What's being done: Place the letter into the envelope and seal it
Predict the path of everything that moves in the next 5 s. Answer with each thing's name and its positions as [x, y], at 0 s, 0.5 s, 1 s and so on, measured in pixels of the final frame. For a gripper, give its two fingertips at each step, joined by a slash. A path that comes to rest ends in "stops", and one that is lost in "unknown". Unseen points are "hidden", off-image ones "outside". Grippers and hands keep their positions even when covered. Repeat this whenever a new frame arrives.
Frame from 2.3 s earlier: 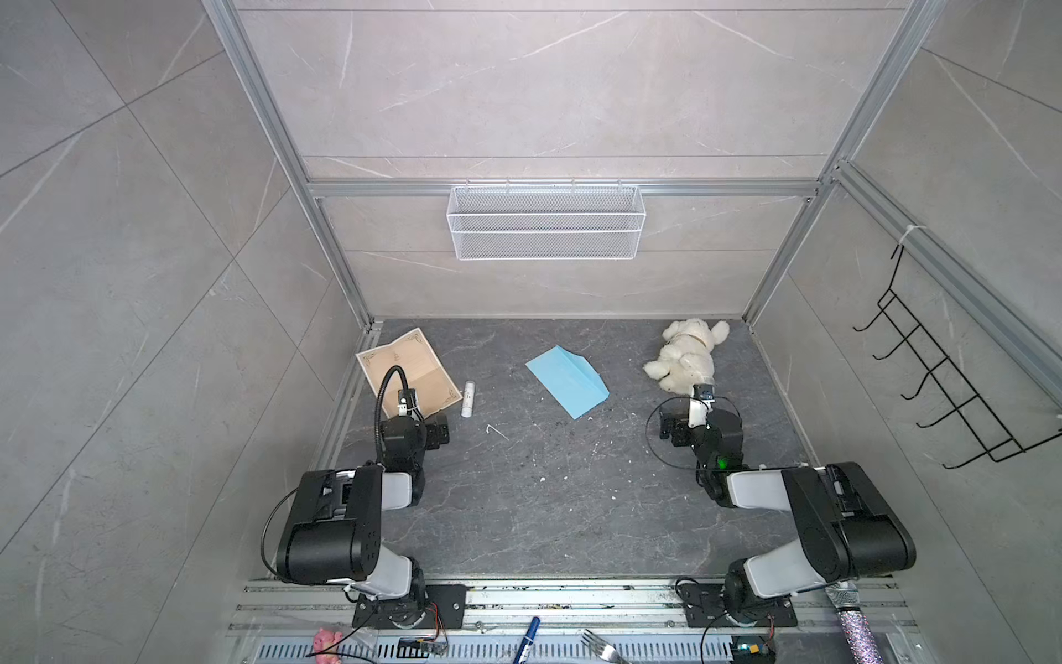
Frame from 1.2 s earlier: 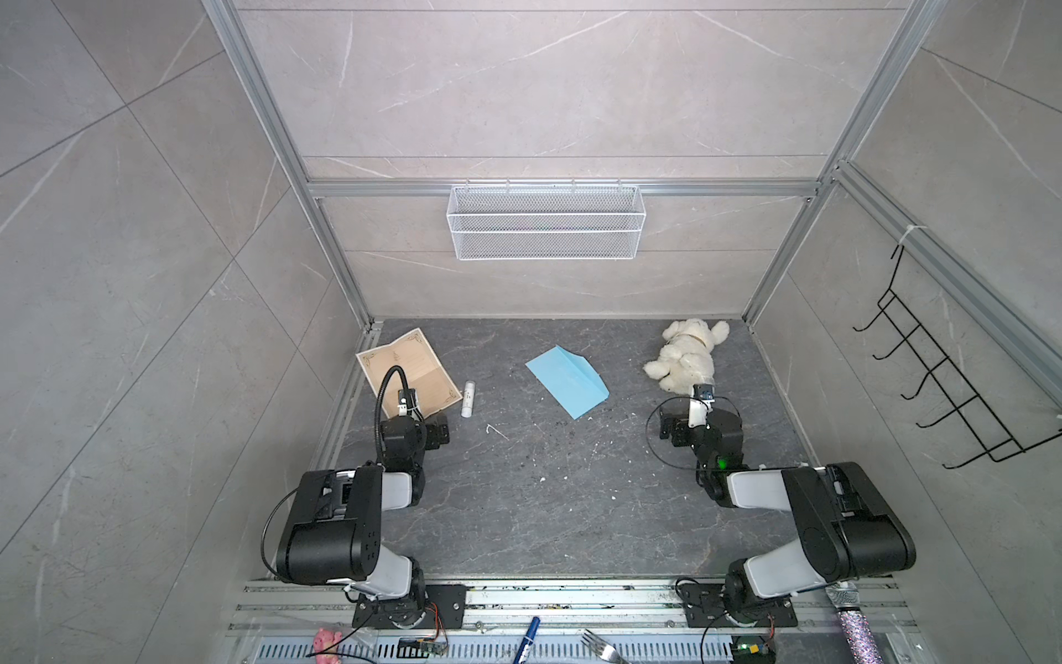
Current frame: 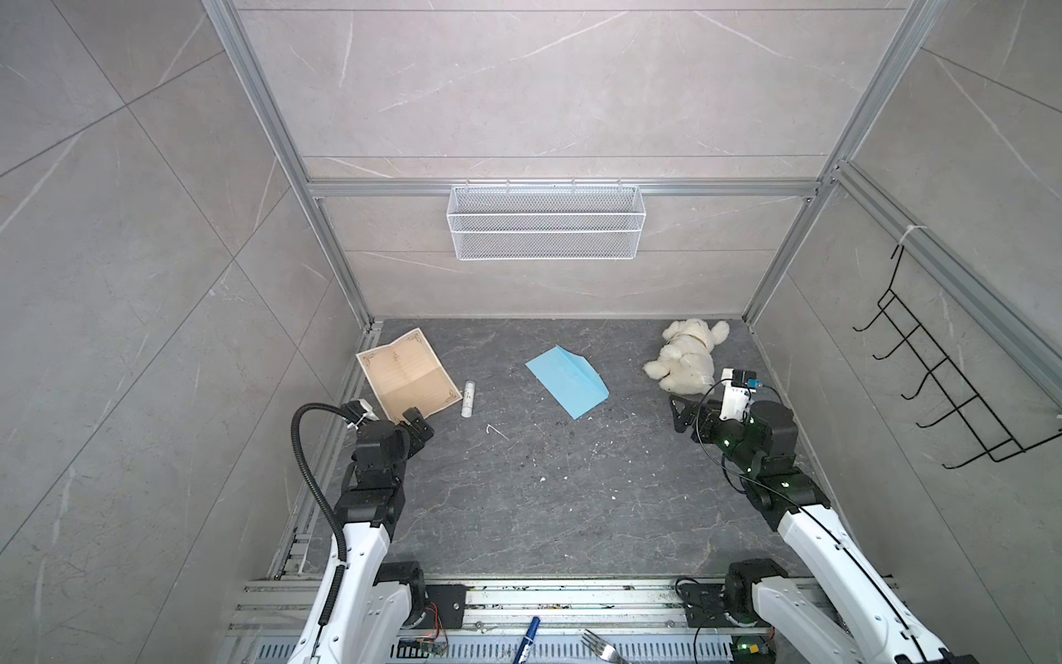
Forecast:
cream letter paper: [410, 377] [410, 377] [410, 377] [410, 377] [410, 377] [409, 377] [408, 376] [404, 373] [395, 363] [469, 359] [517, 373]
left gripper: [375, 410]/[413, 408] [378, 410]/[405, 413] [381, 404]/[400, 411] [383, 400]/[395, 407] [392, 405]/[400, 412] [397, 406]/[402, 410] [400, 405]/[402, 407] [394, 398]/[396, 400] [392, 352]/[394, 355] [477, 340]/[478, 344] [520, 357]/[521, 361]
right gripper: [670, 395]/[710, 397] [662, 405]/[697, 403] [657, 411]/[690, 408] [652, 417]/[684, 413] [650, 420]/[680, 417] [650, 421]/[679, 417] [649, 422]/[678, 417] [649, 422]/[677, 417] [651, 418]/[680, 411] [614, 427]/[641, 402] [576, 429]/[597, 406]

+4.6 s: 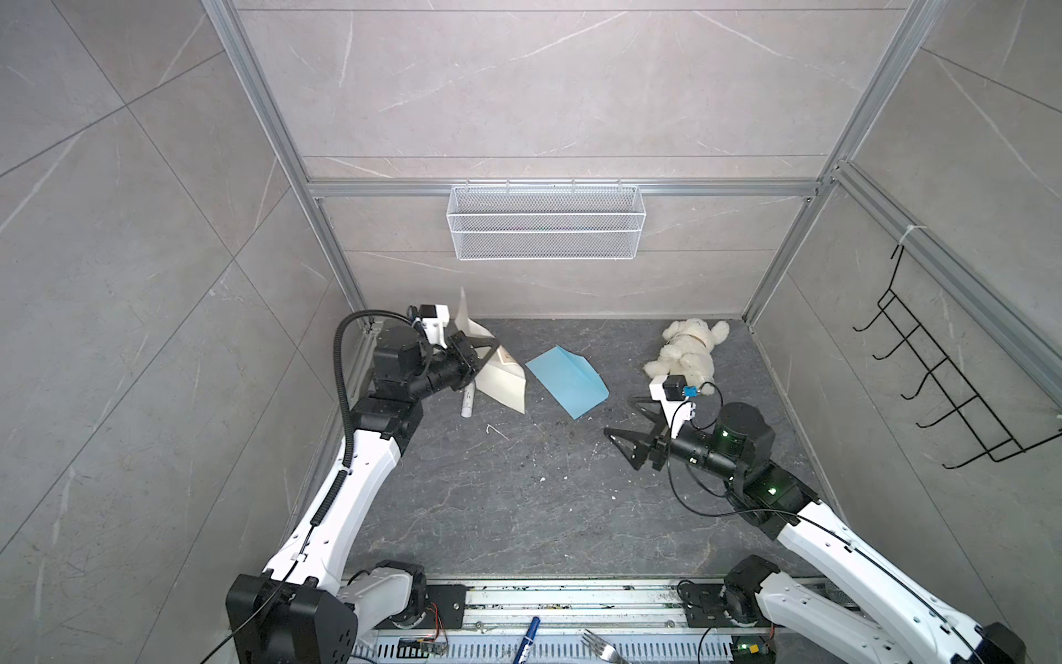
cream letter paper: [488, 359] [525, 376] [540, 384] [546, 389] [566, 395] [577, 419] [575, 446] [571, 454] [569, 456] [567, 465] [563, 473]
left gripper: [498, 340]/[499, 344] [525, 362]/[527, 365] [538, 370]/[540, 373] [541, 373]/[543, 379] [524, 383]/[539, 401] [518, 403]/[545, 433] [533, 415]/[556, 449] [548, 432]/[557, 448] [553, 442]/[554, 446] [552, 447]/[553, 451] [551, 457]/[553, 460]
right gripper: [604, 430]/[631, 400] [570, 429]/[589, 407] [554, 415]/[570, 402] [558, 403]/[565, 398] [585, 397]/[588, 395] [601, 418]/[603, 415] [601, 447]/[601, 444] [596, 455]/[596, 451] [596, 456]/[606, 436] [597, 462]/[618, 419] [585, 462]/[604, 424]

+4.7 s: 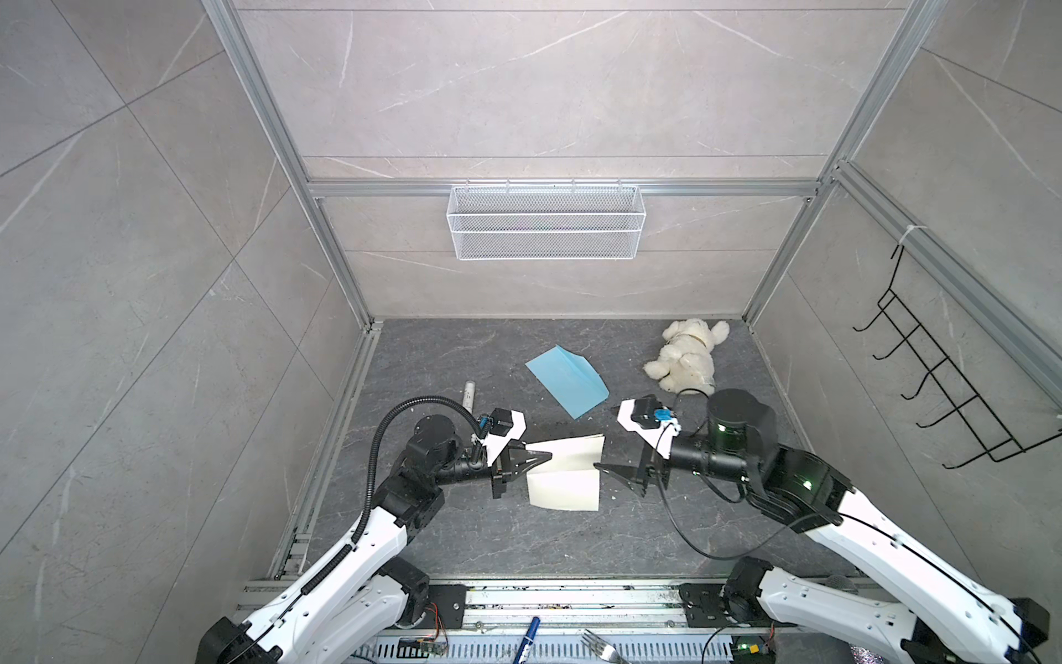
cream letter paper: [564, 471] [562, 474] [560, 477] [556, 470] [549, 450] [547, 438] [549, 435] [556, 425] [553, 420] [556, 437] [555, 450]
left gripper: [551, 453]/[553, 456] [551, 459]/[553, 462] [551, 465]/[553, 468] [547, 463]/[548, 466] [537, 436]/[537, 440] [540, 435]/[540, 438] [541, 435]/[541, 438] [544, 428]/[544, 432] [536, 418]/[538, 423] [529, 427]/[531, 430] [530, 438]/[532, 441]
right gripper: [594, 465]/[617, 417] [579, 460]/[594, 429] [565, 455]/[571, 441] [555, 446]/[557, 443] [550, 427]/[552, 423] [549, 413]/[551, 409] [556, 408]/[558, 405] [568, 407]/[569, 402] [568, 432]/[579, 398] [571, 448]/[581, 400] [546, 441]/[554, 420]

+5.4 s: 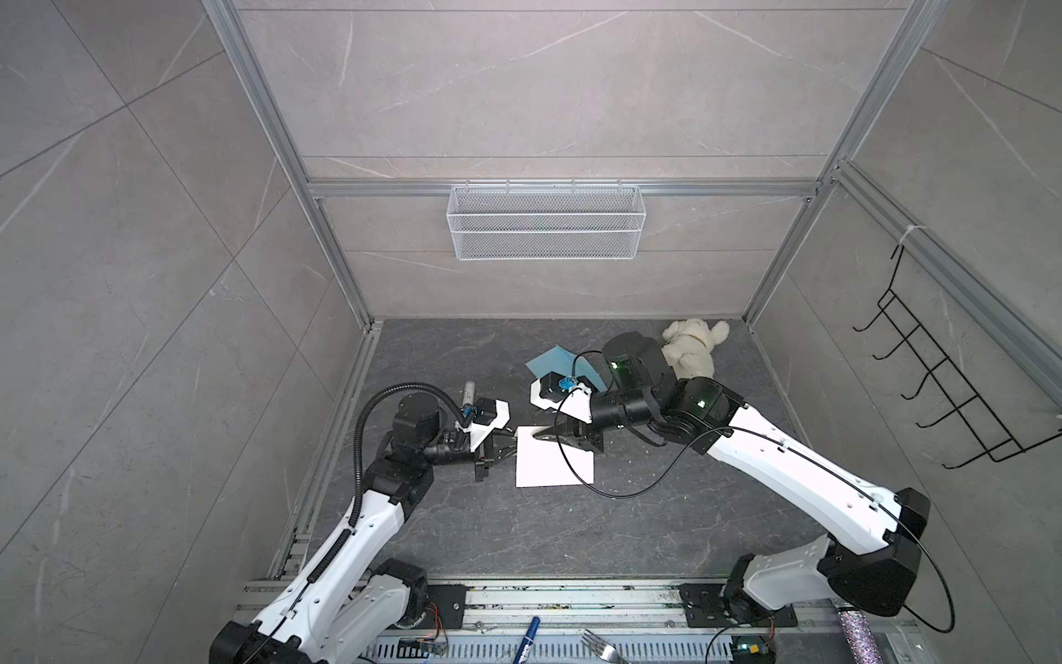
cream letter paper: [554, 456] [546, 450] [558, 450] [574, 448] [556, 452] [549, 455] [549, 460] stops
left gripper: [531, 442]/[533, 445] [529, 442]/[531, 445] [521, 442]/[526, 456] [523, 430]/[531, 466] [524, 432]/[533, 465] [528, 448]/[533, 456] stops
right gripper: [533, 437]/[536, 432] [531, 438]/[533, 435] [543, 435]/[544, 432] [559, 445]/[561, 442] [541, 448]/[543, 445] [534, 452]/[536, 448] [534, 452]/[536, 445] [549, 448]/[554, 435] [556, 453]/[561, 437] [561, 452]/[564, 442] [564, 452]/[566, 447]

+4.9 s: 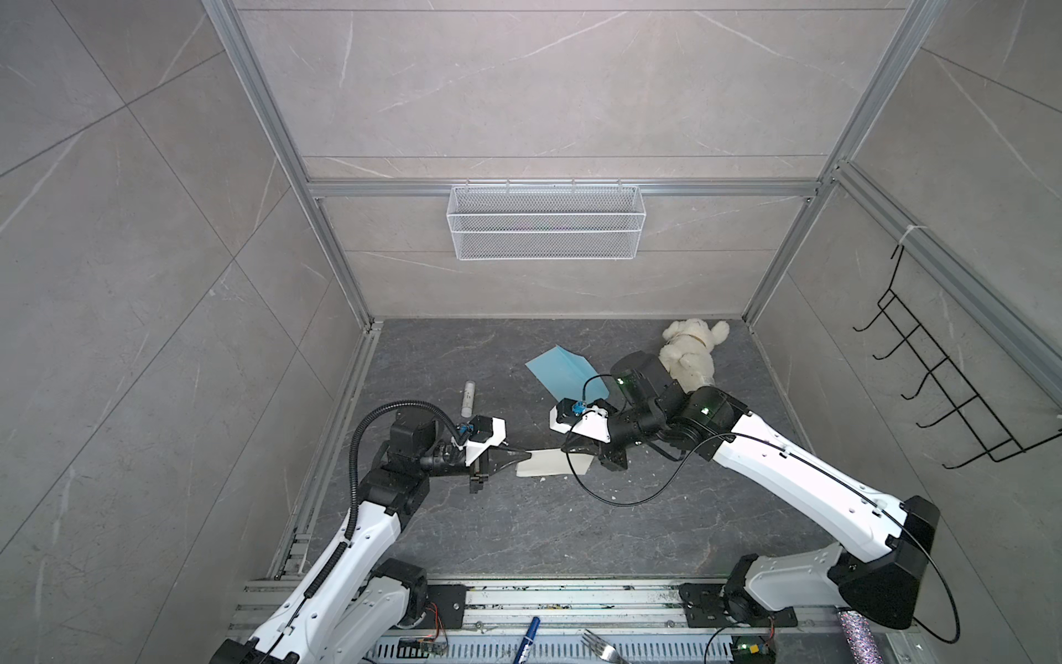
cream letter paper: [554, 463] [553, 461] [556, 461] [564, 457] [565, 458] [563, 457] [561, 456] [553, 445] [525, 401] [512, 394] [510, 398]
left gripper: [531, 452]/[533, 455] [529, 453]/[531, 456] [524, 443]/[531, 460] [512, 424]/[517, 447] [534, 430]/[540, 452] [553, 439]/[557, 452] [557, 443]/[559, 449] [549, 436]/[551, 439] [518, 397]/[519, 400] [506, 391]/[506, 394] [503, 395]/[503, 398]
right gripper: [561, 452]/[563, 447] [577, 452]/[579, 448] [579, 452]/[581, 448] [585, 447]/[586, 444] [584, 448]/[585, 444] [581, 448]/[583, 445] [579, 450]/[581, 439] [577, 441]/[583, 420] [579, 388]/[597, 367] [574, 354]/[590, 350] [576, 359]/[588, 355]

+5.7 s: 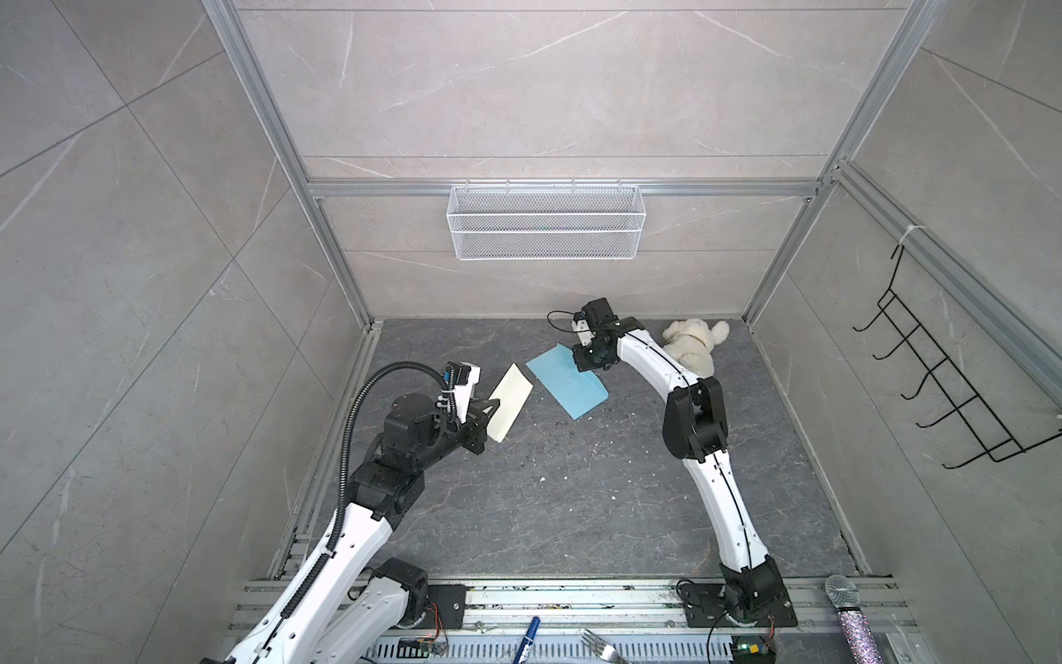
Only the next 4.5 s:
cream letter paper: [508, 403] [505, 400] [508, 395] [517, 393] [524, 384] [531, 370] [542, 359] [549, 359] [553, 359] [559, 367]
blue envelope: [568, 382] [565, 392] [573, 412] [574, 422] stops
left gripper: [499, 400]/[499, 403] [496, 396]/[496, 400] [500, 392]/[500, 395] [508, 390]/[510, 393] [514, 381]/[516, 385] [521, 369]/[522, 372] [531, 357]/[533, 360] [538, 357]/[541, 360] [541, 358]/[543, 361] [544, 369]/[548, 372]
right gripper: [579, 365]/[586, 362] [583, 376]/[585, 373] [591, 394]/[593, 391] [594, 407]/[596, 404] [594, 407]/[597, 400] [590, 389]/[598, 380] [587, 359]/[597, 356] [563, 365]/[575, 362] stops

